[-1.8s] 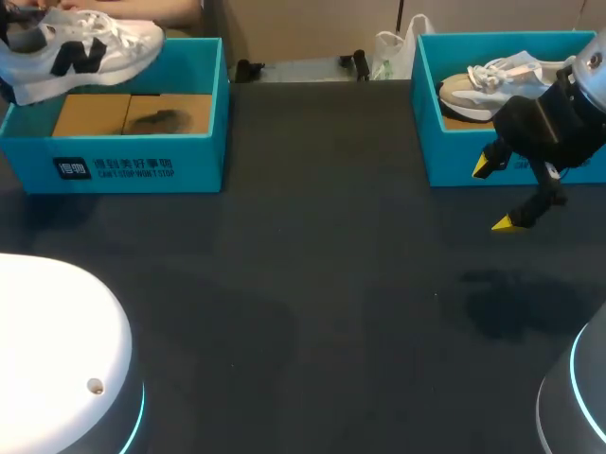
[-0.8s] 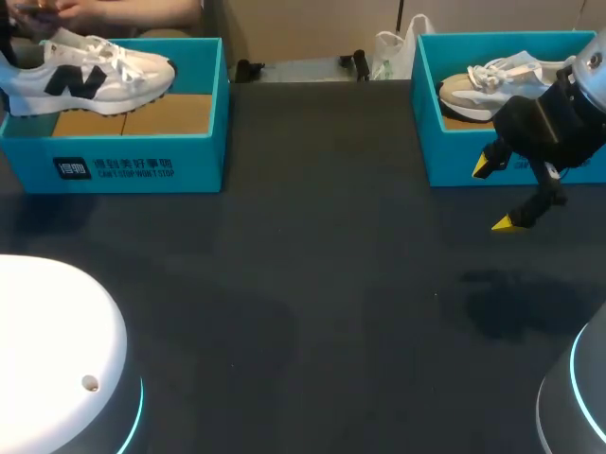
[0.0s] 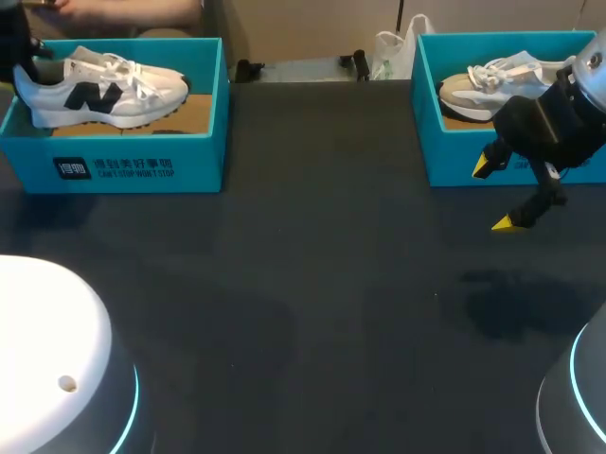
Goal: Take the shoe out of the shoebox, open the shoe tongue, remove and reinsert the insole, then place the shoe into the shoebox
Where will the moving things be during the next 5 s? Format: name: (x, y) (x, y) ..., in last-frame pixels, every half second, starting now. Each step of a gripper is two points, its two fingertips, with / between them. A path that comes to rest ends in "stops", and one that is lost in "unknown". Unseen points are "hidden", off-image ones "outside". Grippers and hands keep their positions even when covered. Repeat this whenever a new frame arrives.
white sneaker with black logo: (100, 91) (113, 104) (119, 117) (120, 125) (120, 131) stops
robot's left gripper: (29, 94)/(19, 93) (43, 107)/(34, 106) (49, 121)/(40, 119) (50, 135)/(42, 134) (51, 145)/(43, 144) (53, 150)/(44, 149) (56, 152)/(43, 150) (58, 147)/(40, 144) (53, 131)/(35, 129) (43, 114)/(25, 113) (33, 99)/outside

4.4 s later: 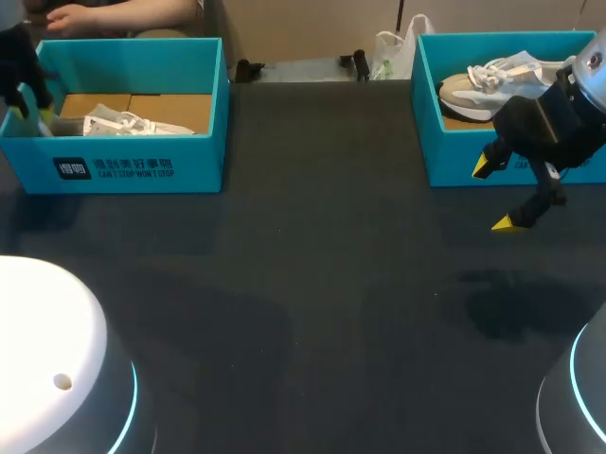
robot's left gripper: (46, 118)/(28, 117) (34, 99)/(6, 98) (21, 96)/outside (7, 102)/outside (24, 120)/outside (28, 130)/outside stops
robot's right gripper: (497, 229)/(479, 181) (497, 229)/(479, 181) (497, 229)/(479, 181) (499, 224)/(483, 177) (529, 165)/(535, 127) (533, 109)/(556, 84) (536, 73)/(576, 57) (552, 62)/(598, 56) (551, 60)/(596, 55) (563, 44)/outside (560, 36)/outside

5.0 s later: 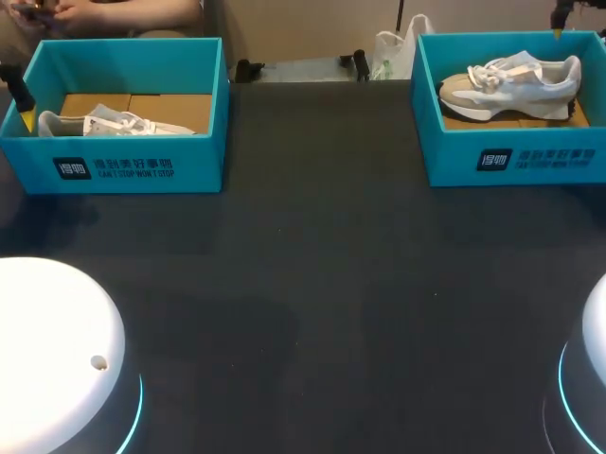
white and beige sneaker: (510, 89) (510, 89) (510, 89) (510, 89) (510, 89) (510, 89) (510, 89) (510, 89) (511, 88) (514, 82) (518, 63)
robot's right gripper: (560, 36)/outside (562, 45)/outside (570, 55)/(595, 56) (567, 63)/(590, 63) (567, 70)/(589, 69) (567, 79)/(588, 78) (564, 88)/(585, 87) (564, 93)/(582, 92) (571, 93)/(581, 93) (578, 83)/(587, 83) (583, 63)/(593, 63)

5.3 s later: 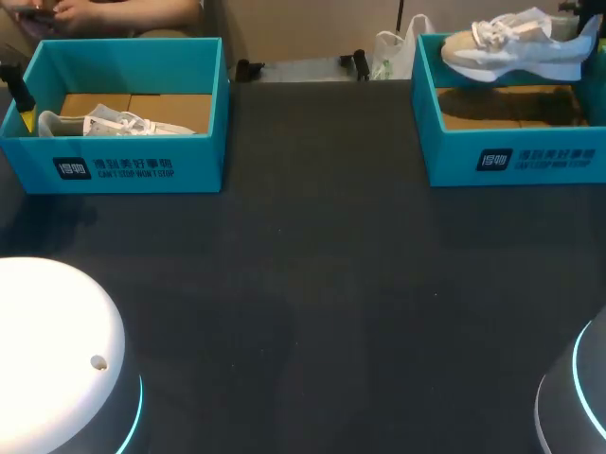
white and beige sneaker: (521, 48) (520, 24) (513, 16) (499, 23) (477, 42) (454, 62) (448, 70) (443, 75) (419, 100) (385, 146) (356, 186)
robot's right gripper: (588, 50)/(597, 49) (592, 25)/(601, 24) (590, 10)/(599, 9) (578, 21)/(587, 20) (560, 45)/(569, 44) (539, 73)/(549, 73) (538, 79)/(548, 79) (538, 79)/(548, 79) (514, 106)/(525, 105) (487, 149)/(498, 148) (460, 188)/(471, 187)

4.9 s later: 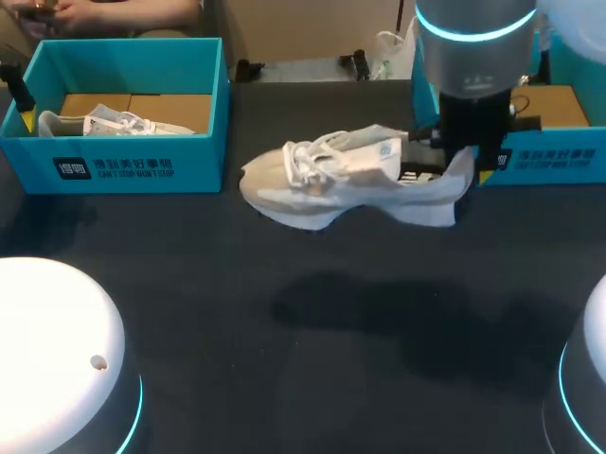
white and beige sneaker: (358, 180) (350, 211) (349, 209) (344, 222) (344, 252) (339, 270) (331, 280) (322, 288) stops
robot's right gripper: (465, 181)/(476, 180) (458, 211)/(469, 210) (457, 210)/(468, 209) (444, 223)/(454, 222) (438, 245)/(447, 244) (430, 270)/(438, 269) (412, 277)/(421, 276) (405, 284)/(413, 283) (391, 279)/(418, 277) (382, 264)/(434, 257) (385, 254)/(430, 228)

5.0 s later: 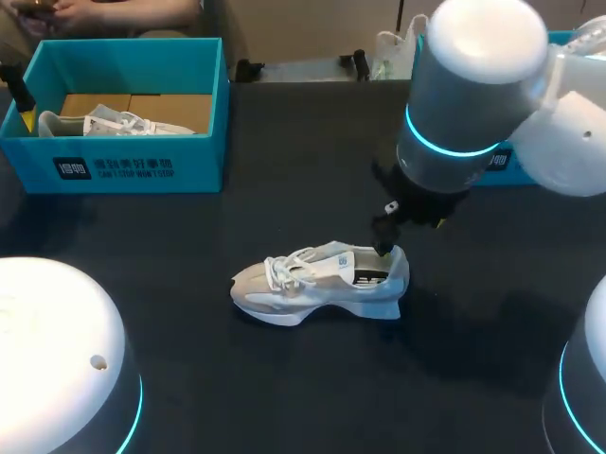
robot's right gripper: (385, 254)/(429, 227) (391, 263)/(416, 218) (395, 265)/(416, 219) (413, 254)/(420, 206) (448, 263)/(444, 216) (473, 277)/(469, 233) (484, 279)/(480, 236) (469, 290)/(466, 246) (457, 299)/(455, 256) (430, 299)/(433, 257) (408, 302)/(412, 261)

